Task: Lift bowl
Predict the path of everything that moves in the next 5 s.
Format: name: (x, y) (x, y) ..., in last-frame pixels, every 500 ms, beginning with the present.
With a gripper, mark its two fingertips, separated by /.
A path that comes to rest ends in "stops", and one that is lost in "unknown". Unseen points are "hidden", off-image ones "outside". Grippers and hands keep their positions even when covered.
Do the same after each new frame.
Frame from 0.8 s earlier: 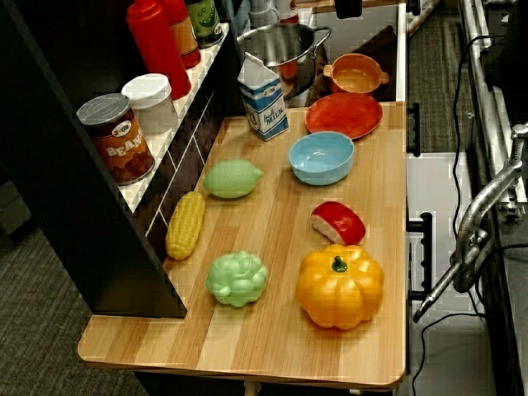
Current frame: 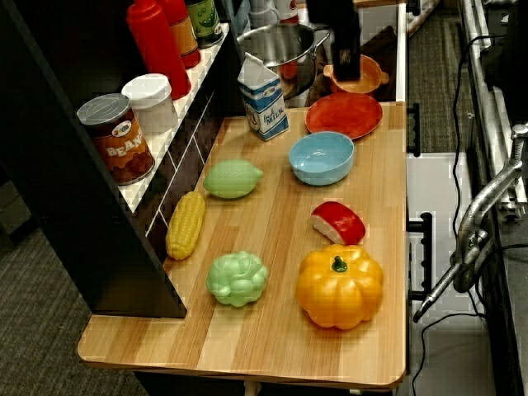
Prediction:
light blue bowl: (322, 158) (322, 158) (322, 158) (322, 158) (322, 160) (324, 163) (332, 164) (336, 147) (331, 118) (324, 87) (316, 57)
black robot gripper: (347, 79)/(337, 52) (337, 102)/(328, 74) (327, 125)/(319, 96) (316, 148)/(310, 118) (321, 152)/(317, 132) (329, 150)/(326, 141) (331, 148)/(329, 139) (334, 130)/(331, 122) (328, 100)/(326, 92) (321, 68)/(318, 61) (313, 37)/(311, 30)

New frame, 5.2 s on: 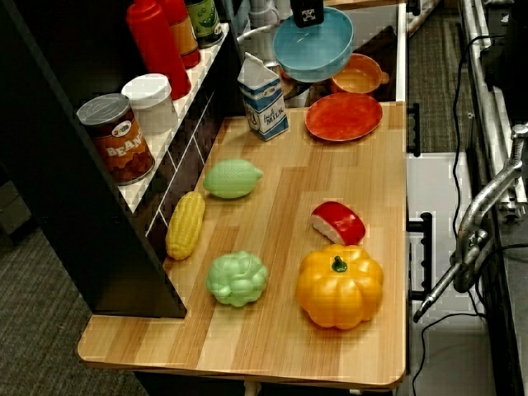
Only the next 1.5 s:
light blue bowl: (314, 45) (310, 41) (307, 37) (304, 35)
black robot gripper: (310, 25)/(308, 17) (307, 21)/(304, 14) (304, 18)/(301, 10) (301, 15)/(299, 7)

